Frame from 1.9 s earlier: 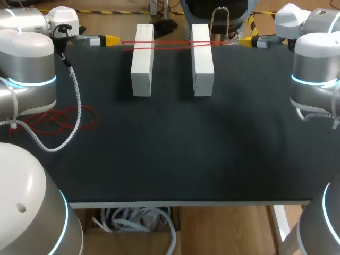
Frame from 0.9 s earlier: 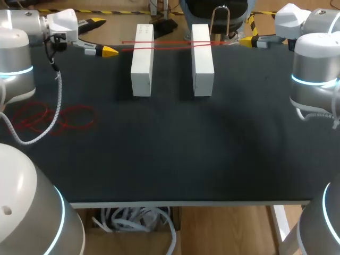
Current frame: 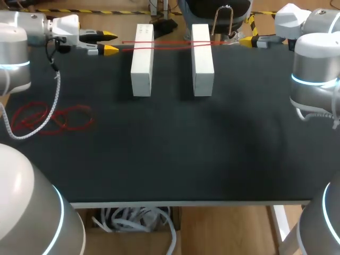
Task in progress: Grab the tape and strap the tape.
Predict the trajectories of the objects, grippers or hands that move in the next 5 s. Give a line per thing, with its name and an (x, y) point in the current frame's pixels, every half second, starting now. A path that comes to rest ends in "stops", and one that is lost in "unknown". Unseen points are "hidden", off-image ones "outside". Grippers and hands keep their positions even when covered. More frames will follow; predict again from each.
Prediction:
robot's left gripper: (114, 42) (117, 45) (117, 46) (119, 48) (120, 49) stops

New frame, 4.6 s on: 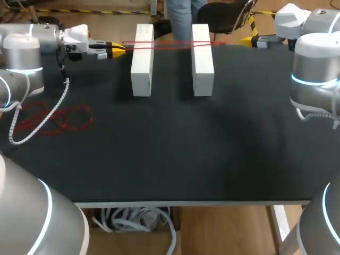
red cable tie: (175, 48) (176, 48) (181, 50) (184, 49) (187, 46) (189, 43) (189, 39) (189, 36) (186, 31) stops
robot's left gripper: (121, 49) (122, 49) (125, 47) (130, 43) (135, 38) (133, 37) (128, 36) (125, 38) (122, 37) (121, 35) (122, 32)

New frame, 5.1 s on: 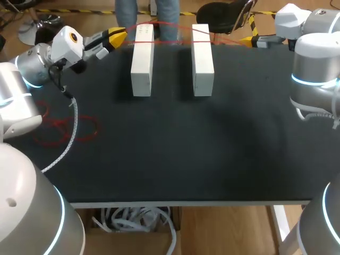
robot's right gripper: (257, 28) (257, 28) (257, 28) (257, 28) (264, 28) (271, 29) (269, 35) (261, 39) (245, 42) (235, 40) (233, 38)

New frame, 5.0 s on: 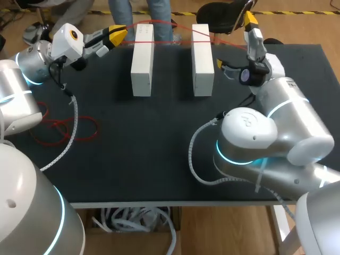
red cable tie: (186, 28) (186, 28) (186, 28) (186, 25) (186, 23) (186, 24) (186, 24) (187, 23) (188, 22) stops
robot's right gripper: (233, 38) (239, 32) (242, 27) (242, 25) (241, 25) (240, 26) (240, 28) (239, 28) (240, 26) (237, 24) (234, 23)

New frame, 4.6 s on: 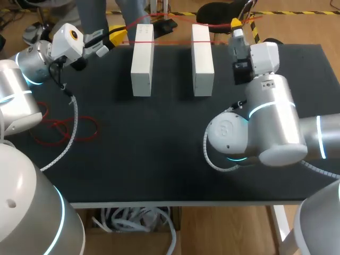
red cable tie: (190, 21) (190, 21) (190, 22) (190, 28) (190, 33) (190, 37) (190, 39) (190, 41) stops
robot's left gripper: (122, 29) (122, 29) (122, 29) (121, 29) (119, 16) (122, 12) (126, 7) (129, 8) stops

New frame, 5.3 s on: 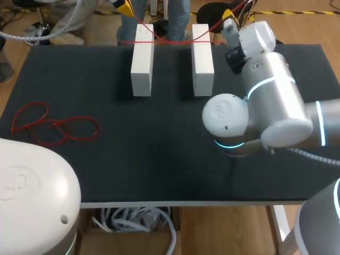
red cable tie: (188, 43) (185, 45) (183, 47) (178, 47) (171, 44) (168, 42) (168, 40) (168, 40) (166, 36) (166, 27) (166, 20)
robot's right gripper: (229, 15) (221, 9) (211, 9) (202, 2) outside outside outside outside outside outside outside

